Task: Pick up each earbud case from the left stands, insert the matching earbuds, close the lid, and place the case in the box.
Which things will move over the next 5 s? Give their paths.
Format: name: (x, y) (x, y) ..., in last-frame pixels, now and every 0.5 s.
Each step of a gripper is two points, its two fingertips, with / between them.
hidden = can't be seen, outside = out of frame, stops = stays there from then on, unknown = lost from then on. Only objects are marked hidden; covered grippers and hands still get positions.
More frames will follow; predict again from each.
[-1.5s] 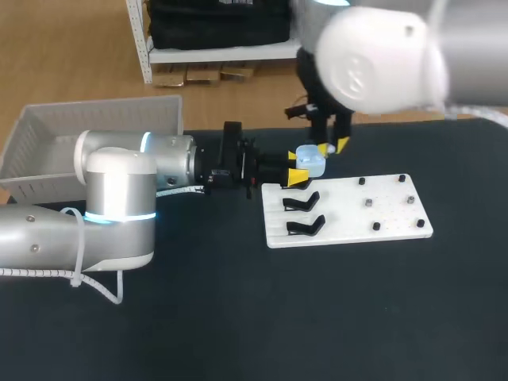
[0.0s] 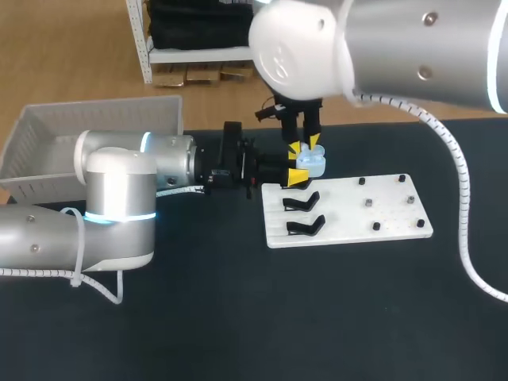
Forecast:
light blue earbud: (305, 148) (306, 151) (307, 152) (307, 153) (307, 154) (307, 156) (306, 159) (306, 159) (306, 159) (306, 159) hidden
robot's right gripper: (301, 152)/(309, 149) (303, 155)/(310, 151) (303, 156)/(311, 152) (303, 157)/(311, 154) (304, 157)/(312, 154) (304, 160)/(312, 156) (296, 162)/(316, 153) (311, 130)/(359, 130) (322, 134)/(368, 137) (321, 151)/(367, 151) (327, 139)/(374, 143)

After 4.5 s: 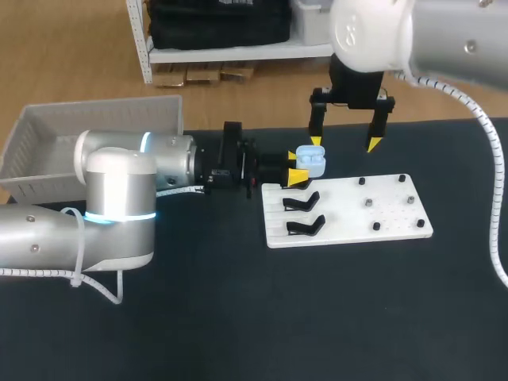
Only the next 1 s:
light blue earbud case: (310, 162) (311, 164) (257, 133)
robot's left gripper: (307, 164)/(307, 173) (306, 164)/(307, 173) (248, 132)/(250, 140)
robot's right gripper: (321, 151)/(367, 151) (327, 139)/(374, 143) (361, 129)/(408, 142)

